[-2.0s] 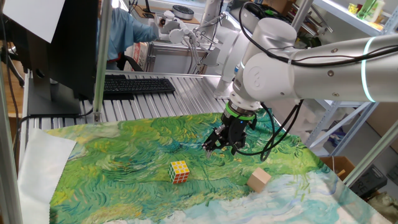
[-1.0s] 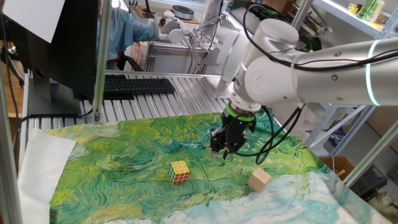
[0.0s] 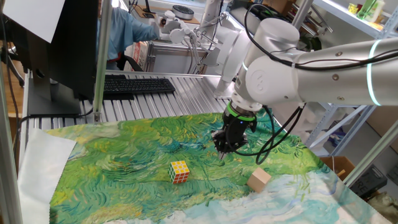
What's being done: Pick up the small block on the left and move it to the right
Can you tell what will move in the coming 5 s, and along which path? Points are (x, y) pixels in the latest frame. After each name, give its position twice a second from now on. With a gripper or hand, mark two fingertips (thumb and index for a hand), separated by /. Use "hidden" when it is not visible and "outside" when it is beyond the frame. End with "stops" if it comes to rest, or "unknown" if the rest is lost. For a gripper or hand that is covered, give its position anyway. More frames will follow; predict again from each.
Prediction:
operator's gloved hand: (157, 18)/(164, 22) (159, 19)/(165, 22) (161, 18)/(167, 22) (164, 17)/(170, 21) (167, 16)/(173, 20) (170, 15)/(175, 19) (172, 14)/(178, 18) (174, 14)/(179, 18) stops
gripper: (220, 158)/(220, 158) (222, 159)/(222, 159) (222, 158)/(222, 158) (225, 156)/(225, 156) (234, 150)/(234, 150) (240, 143)/(240, 143) (245, 139)/(245, 139) (249, 137)/(249, 137) stops

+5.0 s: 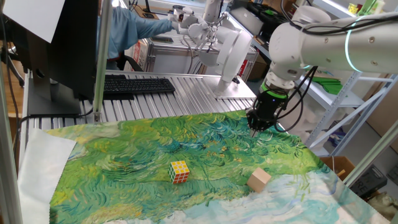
operator's gloved hand: (175, 13)/(181, 17) (175, 13)/(181, 17) (172, 12)/(178, 16) (167, 9)/(173, 13) (161, 8)/(166, 12) (157, 8)/(162, 11) (155, 7)/(161, 11) (156, 7)/(161, 11) (157, 7)/(163, 11) (159, 7)/(165, 11) (163, 8)/(168, 12)
gripper: (250, 136)/(250, 136) (250, 136)/(250, 136) (250, 136)/(250, 136) (250, 136)/(250, 136) (250, 136)/(250, 136) (250, 136)/(250, 136) (250, 136)/(250, 136) (250, 136)/(250, 136) (252, 136)/(252, 136) (257, 136)/(257, 136) (262, 137)/(262, 137)

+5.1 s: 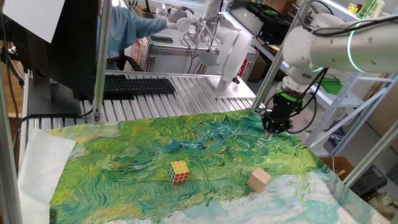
operator's gloved hand: (164, 8)/(169, 12) (165, 9)/(171, 14) (166, 11)/(172, 16) (167, 13)/(173, 18) (168, 15)/(173, 19) (167, 16)/(172, 20) (167, 17)/(172, 21) (166, 19)/(171, 23) (165, 21)/(170, 25) (164, 23)/(169, 27) (164, 26)/(169, 29)
gripper: (265, 138)/(265, 138) (268, 144)/(268, 144) (271, 150)/(271, 150) (274, 152)/(274, 152) (274, 157)/(274, 157) (274, 159)/(274, 159) (272, 161)/(272, 161) (271, 164)/(271, 164) (269, 165)/(269, 165) (265, 168)/(265, 168) (263, 170)/(263, 170)

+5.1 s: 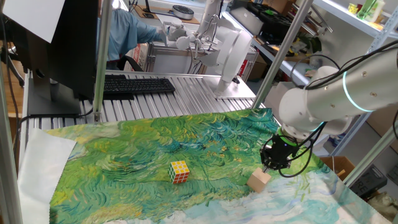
gripper: (263, 171)/(263, 171) (262, 172)/(262, 172) (262, 172)/(262, 172) (259, 170)/(264, 174) (255, 169)/(268, 178) (253, 168)/(270, 180) (251, 171)/(268, 183) (252, 172)/(268, 184) (252, 173)/(267, 184) (253, 174)/(266, 183) (255, 171)/(268, 180)

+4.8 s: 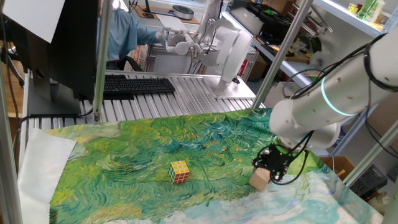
small wooden block: (260, 179) (264, 174) (267, 171) (269, 170) (271, 169) (271, 170) (267, 173) (261, 173) (254, 172) (251, 175) (247, 180)
operator's gloved hand: (162, 30)/(167, 34) (164, 27)/(169, 31) (166, 26)/(170, 29) (166, 25)/(171, 29) (167, 24)/(172, 27) (166, 24)/(171, 28) (163, 24)/(169, 28) (159, 23)/(165, 27) (155, 22)/(161, 26) (154, 22)/(159, 26) (153, 26)/(158, 29)
gripper: (254, 172)/(267, 180) (257, 168)/(270, 177) (261, 164)/(274, 172) (260, 164)/(274, 172) (261, 164)/(275, 170) (261, 166)/(276, 168) (259, 170)/(273, 172) (251, 169)/(267, 173) (245, 168)/(260, 172) (242, 171)/(257, 176) (239, 174)/(253, 180)

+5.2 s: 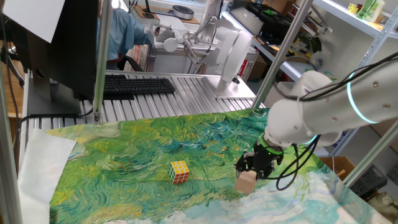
operator's gloved hand: (152, 27)/(158, 30) (152, 28)/(158, 31) (152, 29)/(157, 33) (152, 29)/(157, 33) (152, 29)/(157, 33) (152, 28)/(157, 32) (153, 24)/(159, 28) (154, 20)/(160, 24) (155, 18)/(160, 22) stops
gripper: (237, 177)/(251, 181) (235, 180)/(250, 185) (235, 181)/(249, 186) (235, 181)/(249, 186) (234, 180)/(251, 186) (232, 178)/(254, 186) (232, 178)/(254, 186) (232, 178)/(254, 186) (232, 178)/(254, 186) (234, 173)/(257, 182) (244, 163)/(264, 170)

